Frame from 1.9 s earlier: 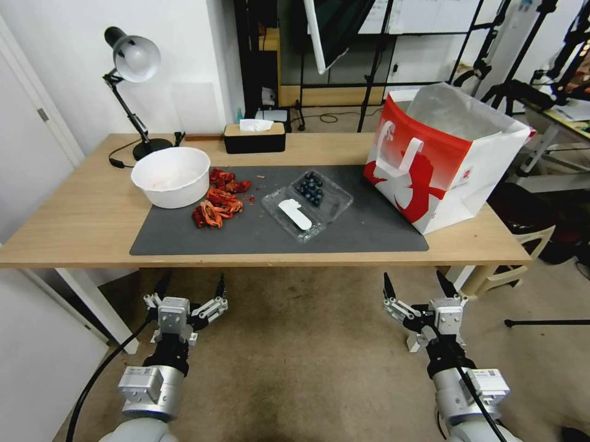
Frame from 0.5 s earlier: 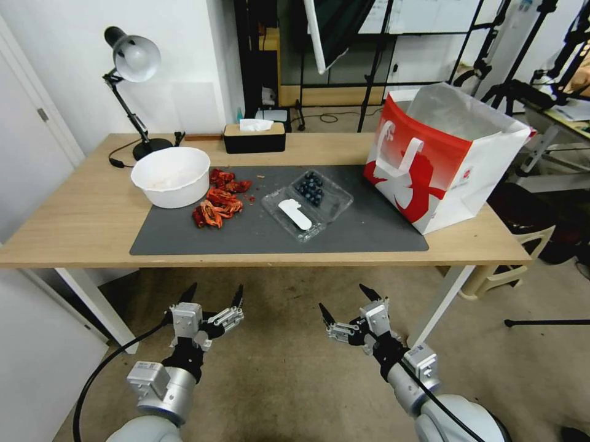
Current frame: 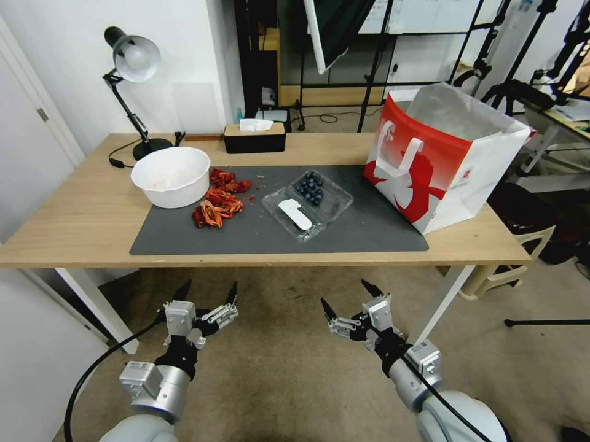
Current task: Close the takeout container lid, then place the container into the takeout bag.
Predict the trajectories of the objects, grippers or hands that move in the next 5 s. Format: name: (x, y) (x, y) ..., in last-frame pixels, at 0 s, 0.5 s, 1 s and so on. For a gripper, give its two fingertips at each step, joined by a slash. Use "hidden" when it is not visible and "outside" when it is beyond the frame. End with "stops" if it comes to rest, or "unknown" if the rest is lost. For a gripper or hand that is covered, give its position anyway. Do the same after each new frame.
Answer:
clear plastic blueberry container: (307, 205) (307, 205) (307, 205) (307, 205) (307, 205) (307, 205) (304, 203) (298, 202) (291, 202) stops
robot's left gripper: (191, 280)/(235, 281) (187, 280)/(231, 280) (181, 280)/(224, 279) (178, 283)/(221, 281) (174, 283)/(217, 281) (171, 284)/(215, 281) (168, 286)/(211, 282) stops
robot's right gripper: (361, 281)/(322, 299) (357, 254)/(321, 265) (345, 230)/(316, 226) (334, 228)/(306, 221) (329, 226)/(301, 221) (323, 225)/(296, 220) (312, 219)/(284, 215) (299, 220)/(271, 217) (283, 225)/(254, 223) (291, 231)/(261, 231) (349, 225)/(312, 239)

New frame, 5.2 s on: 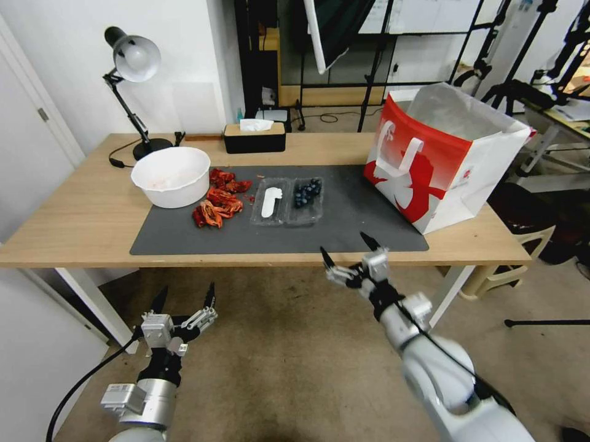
robot's left gripper: (169, 287)/(213, 283) (177, 286)/(220, 284) (206, 270)/(237, 253) (246, 252)/(265, 227) (265, 235)/(280, 208) (273, 230)/(289, 202) (280, 231)/(296, 204) (276, 229)/(291, 201) (273, 226)/(288, 198) (276, 216)/(290, 189) (276, 202)/(291, 178)
robot's right gripper: (362, 236)/(323, 250) (392, 274)/(349, 282) (381, 269)/(338, 280) (381, 268)/(339, 280) (387, 273)/(344, 284) (390, 274)/(347, 285) (392, 273)/(348, 283) (390, 275)/(347, 285) (389, 277)/(346, 287) (388, 279)/(345, 289) (386, 281)/(343, 291)

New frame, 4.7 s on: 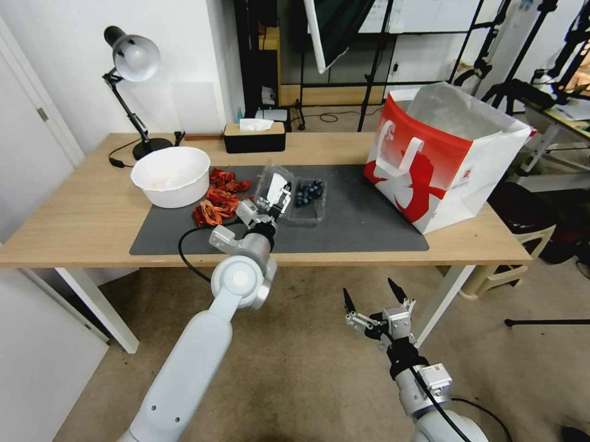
clear plastic blueberry container: (291, 195) (296, 193) (311, 193) (312, 194) stops
robot's left gripper: (276, 212)/(291, 185) (279, 199)/(294, 175) (302, 192)/(318, 171) (319, 200)/(336, 182) (319, 205)/(326, 199) (322, 207)/(322, 207) (320, 207)/(320, 207) (318, 208)/(318, 208) stops
robot's right gripper: (387, 280)/(344, 290) (385, 281)/(342, 291) (385, 282)/(342, 293) (386, 282)/(343, 292) (387, 275)/(344, 284) (406, 232)/(366, 232) (389, 204)/(359, 192) (365, 194)/(339, 180) (352, 192)/(326, 179) (339, 203)/(314, 188) (330, 204)/(306, 187)

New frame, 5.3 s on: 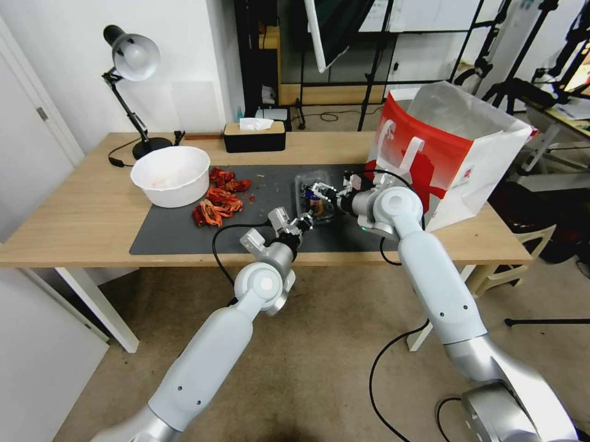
clear plastic blueberry container: (314, 197) (313, 198) (312, 197) (308, 188) (328, 156) (390, 93) (481, 62) (467, 95) hidden hidden hidden
robot's left gripper: (314, 207)/(314, 206) (311, 205)/(311, 205) (295, 202)/(295, 202) (254, 215)/(258, 214) (208, 240)/(235, 239) (195, 261)/(234, 260) (195, 274)/(234, 273) (196, 275)/(235, 273) (194, 273)/(233, 271) (193, 272)/(232, 270) (195, 268)/(235, 267)
robot's right gripper: (328, 204)/(307, 189) (321, 202)/(314, 197) (318, 198)/(318, 198) (313, 187)/(313, 187) (318, 163)/(318, 163) (391, 99)/(391, 99) (514, 47)/(514, 47) (479, 103)/(476, 102) (478, 113)/(454, 105) (456, 102)/(411, 103) (438, 176)/(392, 185)

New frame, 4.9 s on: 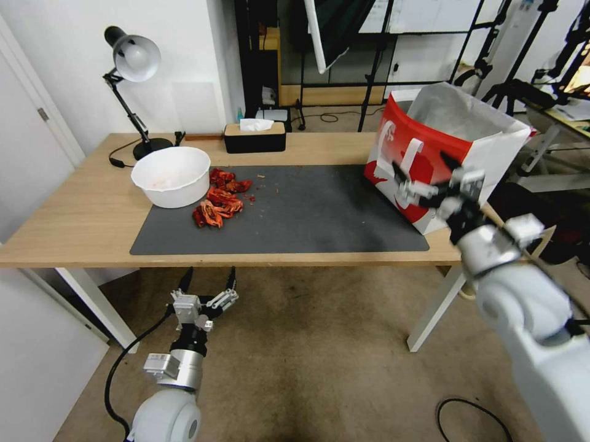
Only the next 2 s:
robot's right gripper: (441, 153)/(394, 164) (445, 231)/(399, 236) (440, 272)/(398, 272) (437, 276)/(395, 275) (437, 276)/(395, 275)

